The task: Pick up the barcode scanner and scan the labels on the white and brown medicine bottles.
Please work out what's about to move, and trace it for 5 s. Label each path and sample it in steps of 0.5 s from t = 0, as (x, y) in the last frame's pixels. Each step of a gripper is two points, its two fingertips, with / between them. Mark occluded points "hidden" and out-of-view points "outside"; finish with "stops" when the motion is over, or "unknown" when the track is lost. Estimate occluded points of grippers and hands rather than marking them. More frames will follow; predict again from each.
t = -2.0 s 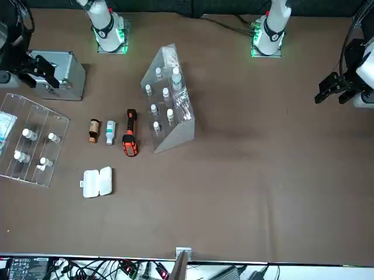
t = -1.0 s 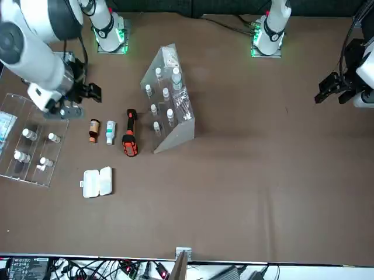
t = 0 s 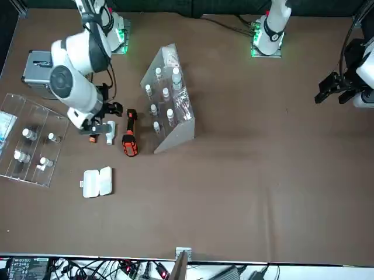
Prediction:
orange and black barcode scanner: (130, 134) (130, 134) (130, 134) (130, 134) (130, 134) (130, 134) (129, 134) (123, 130) (111, 120) (103, 110) (102, 105)
left gripper: (121, 115)/(103, 117) (127, 118)/(111, 119) (133, 120)/(119, 122) (135, 123)/(122, 124) (137, 126)/(124, 126) (137, 127)/(126, 127) (134, 128)/(126, 127) (127, 123)/(119, 123) (116, 114)/(107, 113) (107, 105)/(97, 104) (107, 100)/(97, 99)

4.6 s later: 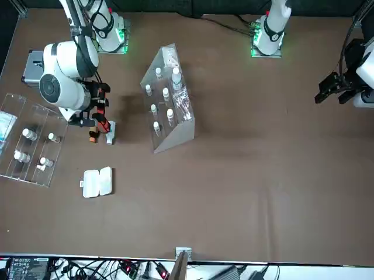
orange and black barcode scanner: (102, 109) (102, 104) (103, 104) (94, 106) (85, 107) (82, 106) (84, 107) (93, 111) (109, 118) (124, 126) (127, 129)
left gripper: (106, 104)/(96, 103) (107, 99)/(97, 99) (108, 99)/(98, 99) (99, 101)/(88, 101) (90, 102)/(79, 101) (87, 102)/(77, 101) (88, 103)/(78, 102) (97, 106)/(87, 106) (113, 112)/(103, 112) (128, 120)/(119, 119) (131, 122)/(123, 122)

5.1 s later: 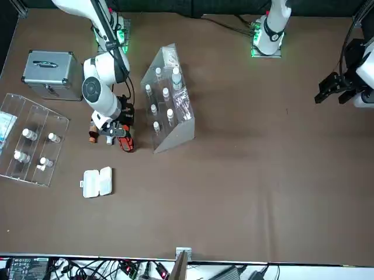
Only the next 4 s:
left gripper: (131, 123)/(123, 122) (132, 124)/(123, 123) (132, 124)/(124, 124) (133, 125)/(123, 124) (135, 127)/(120, 126) (123, 128)/(107, 126) (101, 128)/(81, 126) (77, 126)/(56, 124) (64, 123)/(40, 122)

